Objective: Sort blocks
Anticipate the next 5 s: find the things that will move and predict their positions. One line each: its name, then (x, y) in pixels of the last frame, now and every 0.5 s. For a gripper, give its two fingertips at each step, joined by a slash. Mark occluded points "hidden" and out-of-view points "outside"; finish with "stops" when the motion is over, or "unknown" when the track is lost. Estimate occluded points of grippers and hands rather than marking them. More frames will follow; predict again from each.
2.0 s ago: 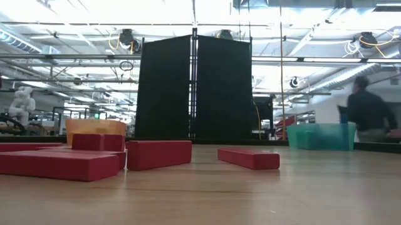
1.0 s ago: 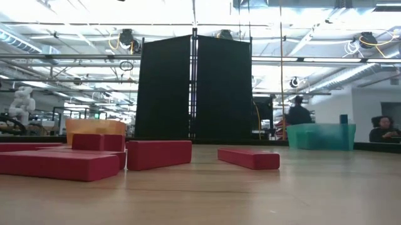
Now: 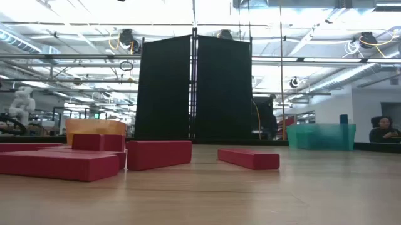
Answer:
red wooden block: (248, 159) (248, 159) (248, 159) (248, 159) (248, 159) (248, 159) (249, 159) (266, 142) (323, 59) hidden hidden
robot's right gripper: outside outside outside outside (246, 12)/(258, 28) (233, 106)/(254, 114) (237, 165)/(262, 164) (255, 176)/(264, 175) (279, 83)/(284, 87) outside outside

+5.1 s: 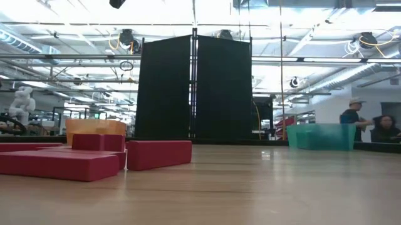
red wooden block: (159, 154) (159, 154) (159, 154) (159, 154) (159, 154) (159, 154) (159, 154) (159, 154) (165, 154) (180, 153) (262, 80)
robot's left gripper: outside outside outside outside outside outside outside outside outside outside (148, 1)/outside
robot's right gripper: outside outside outside outside outside outside/(199, 9) (164, 41)/(159, 55) (158, 86)/(150, 90) (168, 163)/(157, 157) (184, 164)/(183, 164) (263, 87)/(261, 87)

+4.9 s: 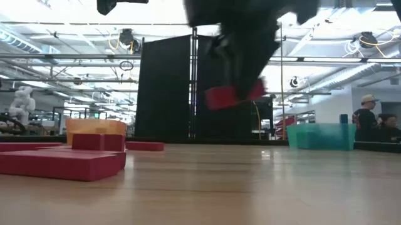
red wooden block: (235, 94) (370, 20) hidden hidden hidden hidden hidden hidden hidden hidden hidden
robot's left gripper: outside (148, 1)/outside (148, 2)/outside (148, 3)/outside (147, 4)/outside (147, 4)/outside (146, 7)/outside (123, 34)/(130, 15) (103, 29)/(106, 8) (103, 37)/(106, 16) (103, 31)/(100, 8)
robot's right gripper: (237, 102)/(235, 102) outside outside outside outside outside outside outside/(225, 15) (161, 43)/(171, 57) (151, 105)/(158, 107) (139, 124)/(152, 126)

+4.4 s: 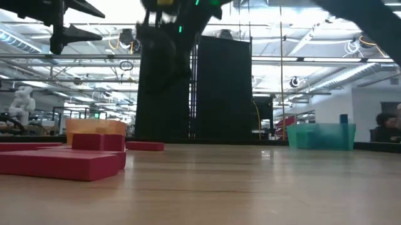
red wooden block: (144, 146) (145, 146) (145, 146) (155, 132) (200, 65) (227, 25) hidden hidden hidden hidden hidden
robot's left gripper: (103, 38)/(106, 17) (103, 32)/(100, 9) (102, 32)/(99, 10) (99, 42)/(97, 21) (99, 42)/(97, 22) (99, 42)/(97, 21) (100, 43)/(100, 24) (100, 45)/(102, 26) stops
robot's right gripper: (146, 92)/(153, 96) (140, 118)/(153, 120) (142, 151)/(156, 150) (153, 153)/(157, 152) (179, 95)/(182, 97) outside outside outside outside outside outside/(311, 12)

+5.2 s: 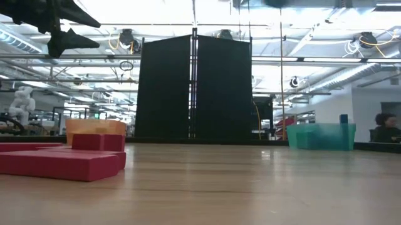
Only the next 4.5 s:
red wooden block: (66, 152) (66, 152) (66, 152) (61, 151) (55, 151) (50, 151) (47, 151) (44, 151) stops
robot's left gripper: (100, 46)/(101, 27) (98, 49)/(100, 31) (96, 53)/(98, 36) (95, 55)/(98, 38) stops
robot's right gripper: outside/(227, 2) (131, 10)/(146, 38) (105, 75)/(124, 88) (106, 127)/(124, 128) (106, 153)/(120, 150) (116, 152)/(117, 152) (148, 89)/(148, 89) outside outside outside

